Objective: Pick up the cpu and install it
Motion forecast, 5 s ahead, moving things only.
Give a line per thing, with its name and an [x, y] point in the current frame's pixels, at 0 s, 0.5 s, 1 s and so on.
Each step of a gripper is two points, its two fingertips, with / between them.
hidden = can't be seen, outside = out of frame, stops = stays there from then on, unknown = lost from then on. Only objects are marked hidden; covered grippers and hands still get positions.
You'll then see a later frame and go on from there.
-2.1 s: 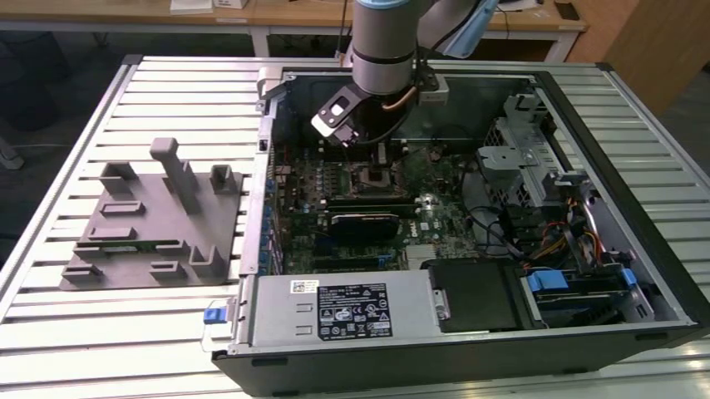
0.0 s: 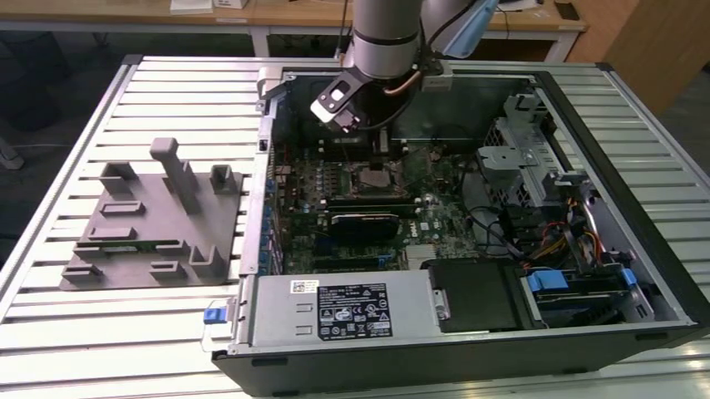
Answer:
gripper: [376, 169]/[376, 168] [377, 162]/[377, 161] [378, 154]/[378, 154] [379, 149]/[379, 149] [379, 147]/[379, 147] [379, 147]/[379, 147] [379, 147]/[379, 147] [379, 145]/[379, 145] [380, 145]/[380, 145] [384, 145]/[384, 145] [390, 145]/[390, 145]

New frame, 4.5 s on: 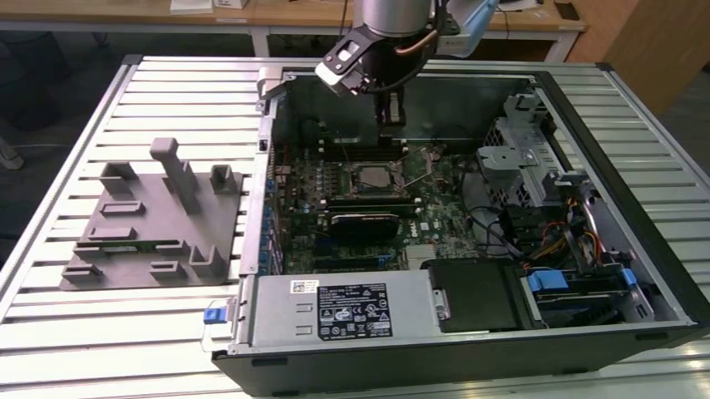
gripper: [384, 145]/[384, 145] [390, 145]/[390, 145] [399, 145]/[399, 145] [407, 145]/[407, 145] [416, 145]/[416, 144] [424, 145]/[424, 144] [429, 145]/[429, 144] [435, 145]/[435, 144] [440, 144]/[440, 144] [446, 145]/[446, 144] [447, 148]/[447, 147]

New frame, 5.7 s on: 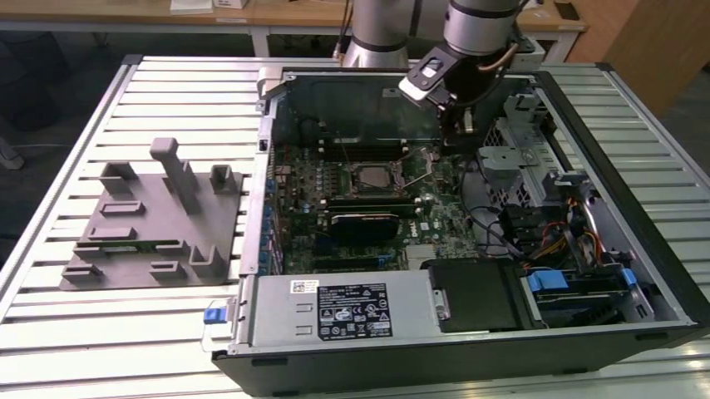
metal CPU socket retention bracket: [416, 167] [416, 167] [416, 167] [415, 167] [414, 167] [413, 167] [412, 166] [390, 168] [374, 175] stops
gripper: [445, 154]/[445, 153] [444, 158]/[443, 157] [442, 161]/[442, 161] [439, 162]/[439, 162] [437, 162]/[436, 162] [434, 161]/[434, 161] [429, 161]/[429, 160] [425, 161]/[425, 160] [424, 161]/[424, 160] [422, 161]/[422, 160] [415, 161]/[415, 161]

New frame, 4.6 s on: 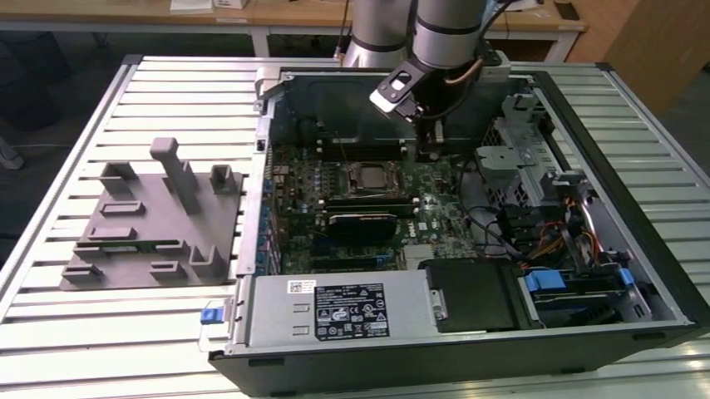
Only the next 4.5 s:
gripper: [421, 161]/[421, 161] [413, 161]/[413, 161] [405, 163]/[405, 162] [399, 164]/[399, 164] [392, 166]/[392, 166] [383, 167]/[383, 167] [377, 169]/[377, 169] stops

